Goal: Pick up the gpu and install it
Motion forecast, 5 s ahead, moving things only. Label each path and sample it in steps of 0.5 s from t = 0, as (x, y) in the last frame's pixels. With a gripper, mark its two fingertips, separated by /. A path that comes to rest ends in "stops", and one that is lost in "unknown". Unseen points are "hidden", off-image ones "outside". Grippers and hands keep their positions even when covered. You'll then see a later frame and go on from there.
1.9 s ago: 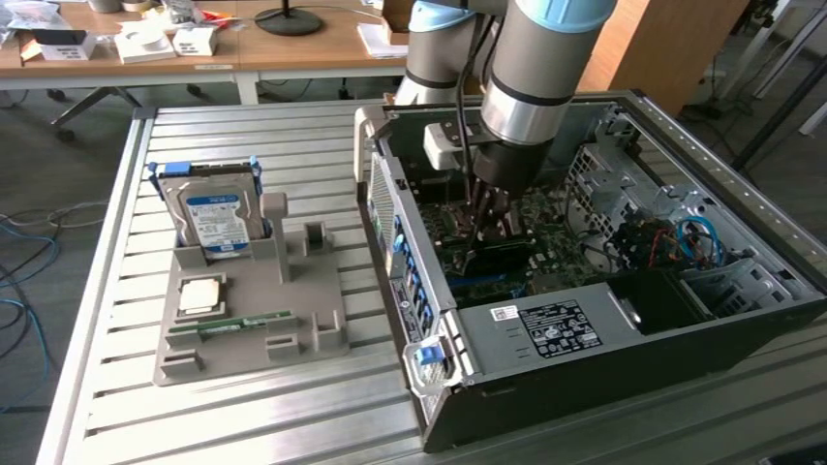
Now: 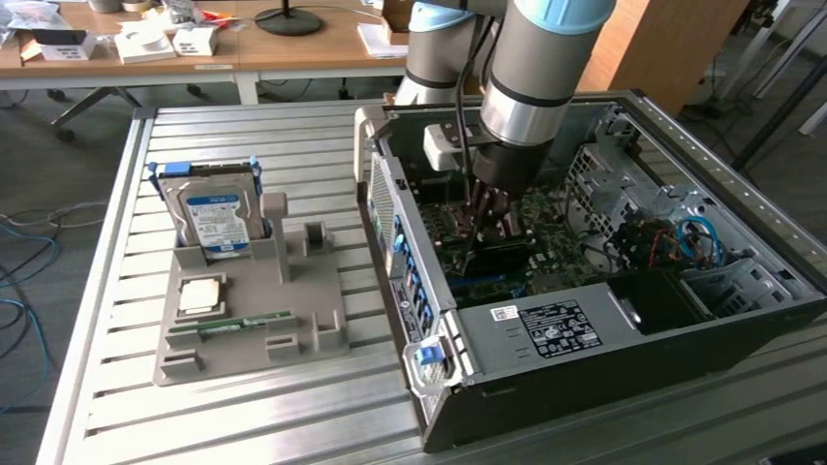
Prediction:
robot gripper: (476, 244)/(507, 239) (475, 245)/(506, 240) (475, 245)/(506, 240) (475, 246)/(506, 241) (474, 247)/(505, 242) (474, 247)/(505, 242) (474, 247)/(505, 242) (476, 242)/(507, 236) (477, 235)/(509, 230) (479, 229)/(510, 223) (480, 225)/(511, 220)

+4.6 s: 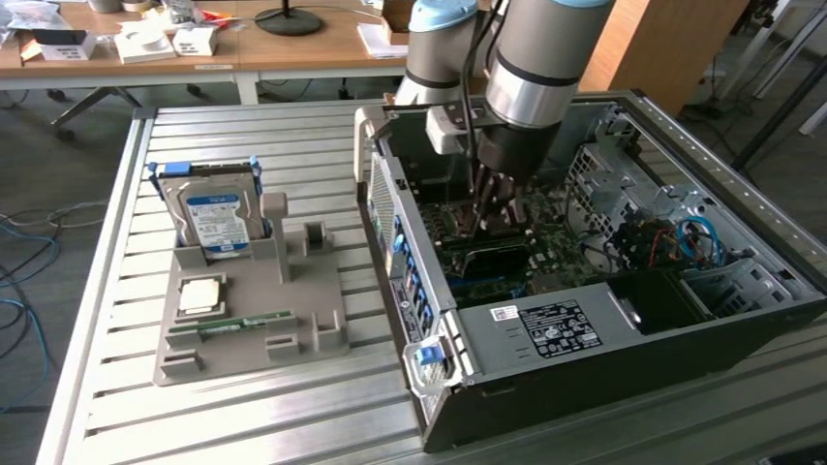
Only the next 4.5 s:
robot gripper: (479, 227)/(510, 222) (481, 224)/(512, 219) (482, 221)/(513, 216) (483, 218)/(514, 213) (487, 218)/(518, 213) (490, 218)/(521, 213) (493, 218)/(524, 213) (496, 218)/(527, 213) (498, 216)/(529, 211) (500, 213)/(531, 207)

